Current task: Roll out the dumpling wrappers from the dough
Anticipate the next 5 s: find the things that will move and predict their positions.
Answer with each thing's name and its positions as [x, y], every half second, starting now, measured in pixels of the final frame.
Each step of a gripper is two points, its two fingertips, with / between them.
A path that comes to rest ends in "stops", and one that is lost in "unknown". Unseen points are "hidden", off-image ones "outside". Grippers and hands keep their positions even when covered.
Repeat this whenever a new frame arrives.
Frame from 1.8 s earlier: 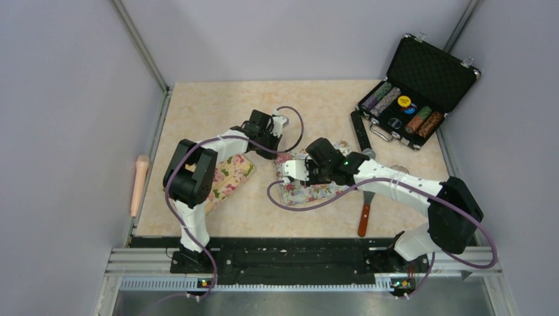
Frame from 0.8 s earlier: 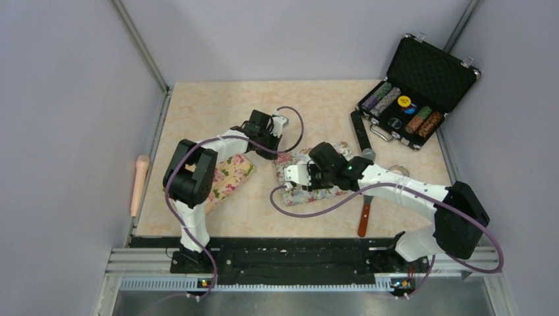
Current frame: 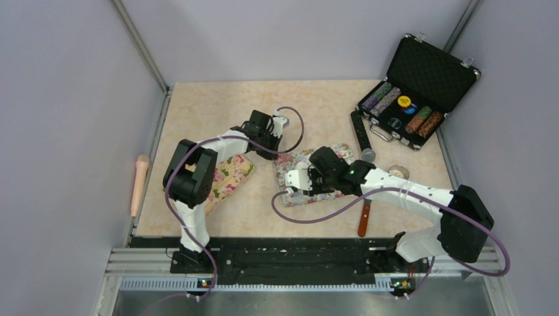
white floral tray: [317, 175] [317, 175] [317, 175] [319, 177] [323, 183] [327, 192] stops
white dough piece: [303, 173] [303, 173] [303, 173] hidden hidden [313, 188] stops
robot's left gripper: [277, 158]/[277, 158] [277, 158]/[277, 158] [277, 158]/[277, 158] [277, 158]/[277, 158] [279, 159]/[279, 159] [294, 162]/[294, 162] stops
robot's right gripper: [318, 188]/[317, 180] [319, 190]/[318, 182] [324, 195]/[322, 187] [325, 177]/[324, 169] [314, 172]/[313, 165] [317, 182]/[314, 175] [324, 192]/[320, 185] [330, 198]/[326, 191] [334, 202]/[330, 194] [320, 175]/[319, 167] [320, 179]/[318, 172]

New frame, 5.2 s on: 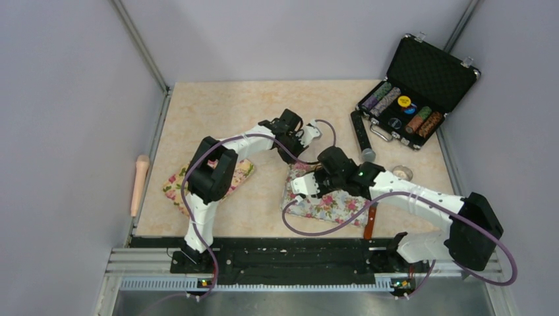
white floral tray: [328, 194] [328, 194] [328, 194] [327, 194] [326, 194] [326, 193] [325, 192] [325, 191] [326, 186] [328, 177] [328, 175]
robot's right gripper: [322, 181]/[320, 174] [328, 189]/[326, 181] [331, 192]/[329, 185] [336, 198]/[334, 190] [346, 201]/[344, 193] [321, 180]/[321, 172] [323, 194]/[322, 186] [333, 207]/[330, 199] [331, 184]/[331, 176] [319, 173]/[320, 165] [320, 181]/[321, 174]

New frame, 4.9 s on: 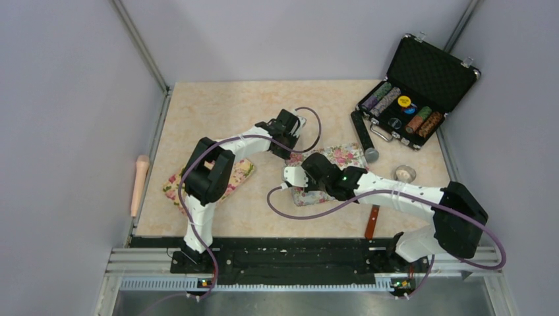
wooden hand roller: hidden hidden [320, 192] hidden [320, 176] [317, 157] hidden hidden hidden hidden hidden
robot's right gripper: [319, 178]/[320, 170] [321, 186]/[321, 179] [322, 190]/[321, 182] [326, 196]/[325, 188] [325, 176]/[326, 168] [320, 171]/[320, 164] [325, 181]/[325, 173] [327, 184]/[326, 176] [330, 187]/[330, 180] [317, 163]/[318, 155] [317, 169]/[317, 162]

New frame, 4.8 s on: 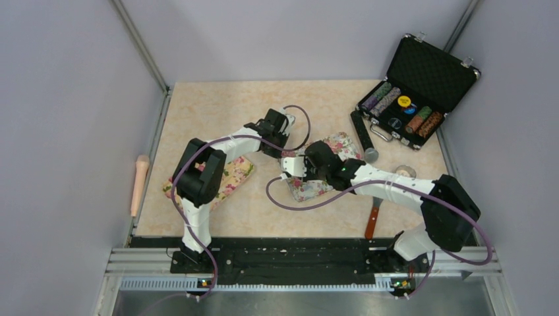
white floral tray: [322, 167] [322, 167] [322, 167] [322, 167] [322, 167] [322, 167] [322, 167] [323, 168] [323, 172] [322, 180] [322, 183]
white dough piece: [311, 168] [311, 168] [311, 168] [311, 168] [311, 168] [311, 168] [311, 169] [311, 170] [311, 173] [310, 180] [308, 183]
wooden hand roller: hidden hidden [317, 189] [317, 170] hidden hidden hidden hidden hidden [336, 152] hidden
robot's right gripper: [315, 166]/[316, 159] [321, 179]/[320, 172] [326, 187]/[325, 180] [318, 162]/[318, 155] [316, 168]/[316, 161] [320, 177]/[319, 170] [322, 180]/[321, 173] [328, 186]/[327, 179] [342, 176]/[342, 168] [344, 148]/[347, 142] [340, 154]/[342, 148]

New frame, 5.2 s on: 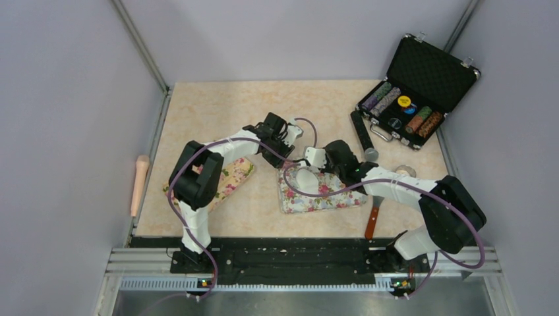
robot's left gripper: [276, 161]/[282, 166] [273, 150]/[284, 161] [268, 150]/[279, 160] [241, 139]/[256, 148] [205, 143]/[223, 146] [212, 145]/[228, 148] [214, 146]/[230, 150] [215, 146]/[230, 150] [216, 146]/[231, 149] [251, 135]/[264, 142] [263, 143]/[274, 150]
robot's right gripper: [340, 159]/[342, 152] [339, 164]/[341, 156] [340, 181]/[344, 163] [354, 178]/[363, 159] [366, 166]/[383, 150] [394, 172]/[413, 158] [393, 176]/[408, 167] [394, 175]/[402, 170] [399, 165]/[399, 164] [329, 160]/[329, 159] [315, 193]/[315, 193]

